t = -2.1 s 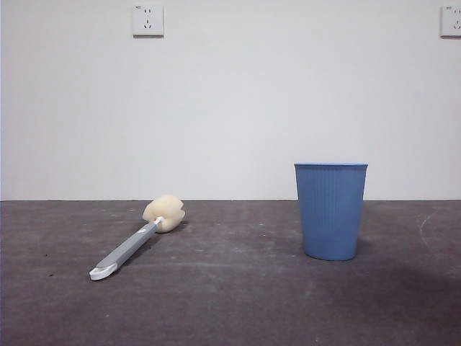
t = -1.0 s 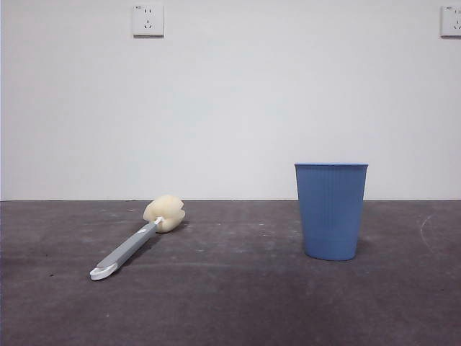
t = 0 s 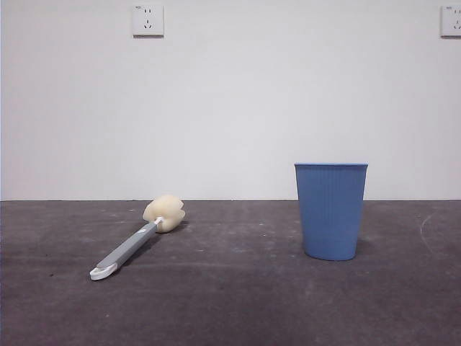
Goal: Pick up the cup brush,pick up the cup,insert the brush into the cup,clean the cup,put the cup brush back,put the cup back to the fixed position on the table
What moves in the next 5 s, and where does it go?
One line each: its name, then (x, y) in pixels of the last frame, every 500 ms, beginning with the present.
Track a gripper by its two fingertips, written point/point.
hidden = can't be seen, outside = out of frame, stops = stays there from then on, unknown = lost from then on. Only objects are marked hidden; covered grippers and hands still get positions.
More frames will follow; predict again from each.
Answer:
cup brush with gray handle and sponge head: (141, 234) (141, 234) (141, 234) (141, 234) (143, 234) (155, 220) (151, 121) (80, 3) (26, 2) stops
left gripper: outside outside (74, 204)/(147, 203) (76, 242)/(150, 247) (77, 262)/(146, 268) (109, 248)/(128, 254) (106, 144)/(124, 147) (71, 24)/(91, 25) outside outside outside
right gripper: outside outside outside outside outside outside outside (398, 90)/(445, 127) (347, 178)/(404, 209) (312, 219)/(365, 231) (297, 226)/(348, 232)

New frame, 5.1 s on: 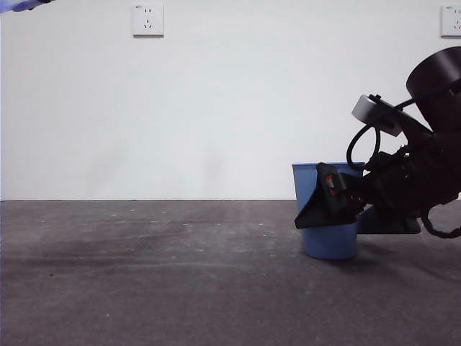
cup brush with gray handle and sponge head: (27, 4) (70, 1) (106, 4) (149, 62) (188, 117) (223, 144) (236, 154) (197, 122) (239, 130) (196, 114) (127, 89)
blue ribbed plastic cup: (329, 209) (326, 203) (371, 97) (405, 96) (413, 124) (379, 142) (349, 154) (338, 152) (338, 150) (347, 148) (342, 79)
left gripper: outside (12, 20)/(29, 14) (2, 27)/(11, 24) (2, 80)/(9, 77) (14, 132)/(24, 127) (78, 161)/(91, 154) (121, 161)/(130, 156) (51, 106)/(62, 101) (134, 115)/(144, 110) outside (38, 105)/(48, 99)
right gripper: (295, 225)/(346, 231) (297, 230)/(339, 233) (352, 136)/(400, 130) outside outside (427, 185)/(426, 147) (400, 195)/(392, 157) (389, 192)/(381, 155) (389, 192)/(382, 153) (394, 191)/(389, 152) (351, 123)/(378, 94)

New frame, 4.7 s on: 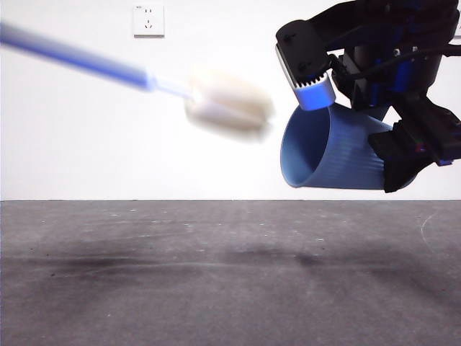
cup brush with gray handle and sponge head: (140, 78) (116, 100) (138, 175) (143, 229) (140, 236) stops
blue ribbed plastic cup: (345, 146) (339, 21) (337, 8) (336, 3) (335, 4) (313, 11) (320, 152) (328, 209) stops
left gripper: outside (39, 106)/(49, 101) (87, 190)/(107, 191) (104, 253)/(127, 256) (94, 271)/(147, 263) (76, 129)/(138, 105) outside outside outside outside outside
right gripper: (387, 192)/(385, 151) (320, 64)/(371, 44) (309, 17)/(366, 19) (303, 0)/(362, 8) (300, 0)/(362, 10) (278, 23)/(337, 33) (289, 187)/(338, 185) (298, 238)/(344, 236) (298, 253)/(353, 249) (311, 249)/(374, 246) (383, 87)/(444, 125)

